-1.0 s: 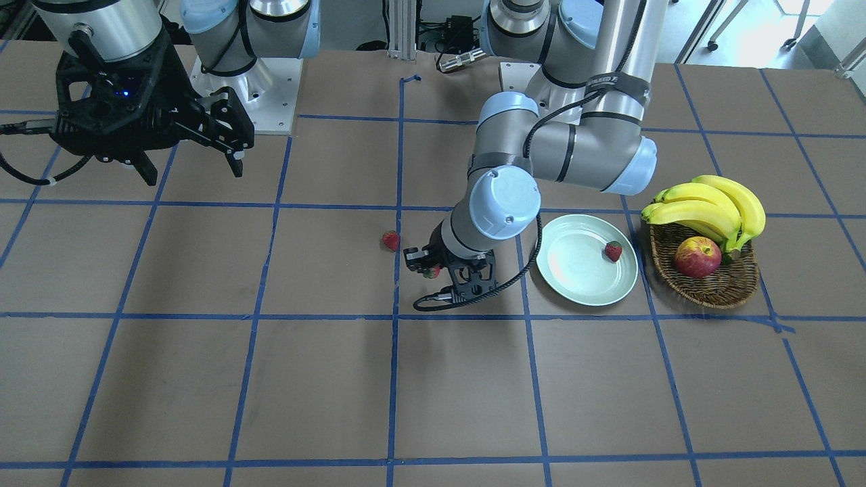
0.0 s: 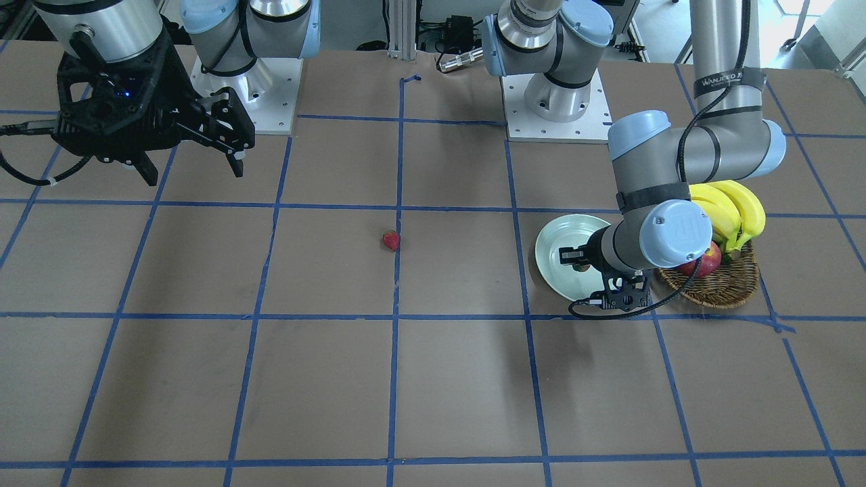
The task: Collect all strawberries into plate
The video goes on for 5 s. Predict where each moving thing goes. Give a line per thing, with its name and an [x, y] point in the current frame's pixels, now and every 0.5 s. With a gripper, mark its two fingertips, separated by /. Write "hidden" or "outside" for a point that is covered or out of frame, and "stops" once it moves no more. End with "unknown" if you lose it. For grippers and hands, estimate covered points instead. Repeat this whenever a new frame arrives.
red strawberry with green top: [582, 265] [599, 276] [614, 275] [617, 275] [617, 275] [617, 275] [617, 275] [617, 275] [617, 275] hidden hidden
red strawberry: [391, 241] [391, 241] [391, 241] [391, 241] [391, 241] [391, 242] [392, 246] [424, 255] [514, 273] [536, 276] [556, 280]
robot's left gripper: [586, 258]/[568, 259] [601, 257]/[571, 260] [559, 250]/[513, 255] [462, 234]/[416, 243] [414, 232]/[374, 243] [404, 233]/[368, 243] [392, 238]/[377, 242] [412, 252]/[396, 256] [512, 265]/[496, 267] [571, 259]/[556, 260] [588, 258]/[567, 259]

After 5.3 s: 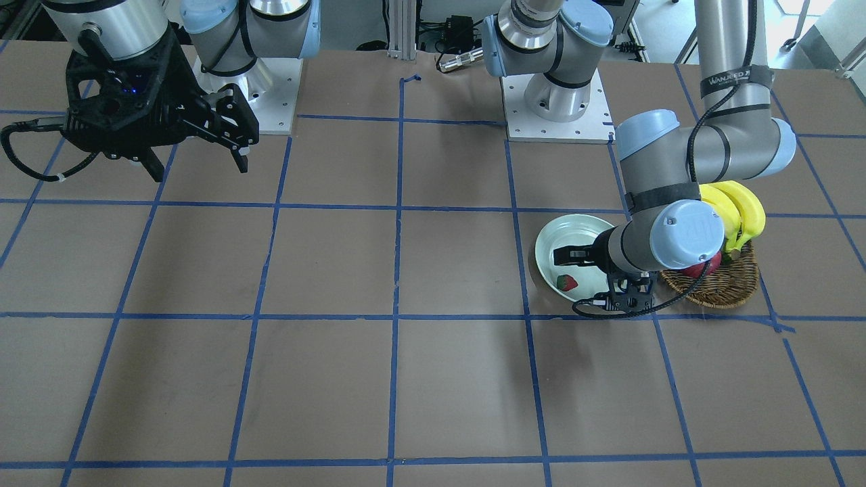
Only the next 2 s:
robot's left gripper: [606, 260]/[563, 261] [635, 276]/[581, 275] [629, 248]/[563, 243] [626, 194]/[558, 187] [612, 177]/[546, 171]

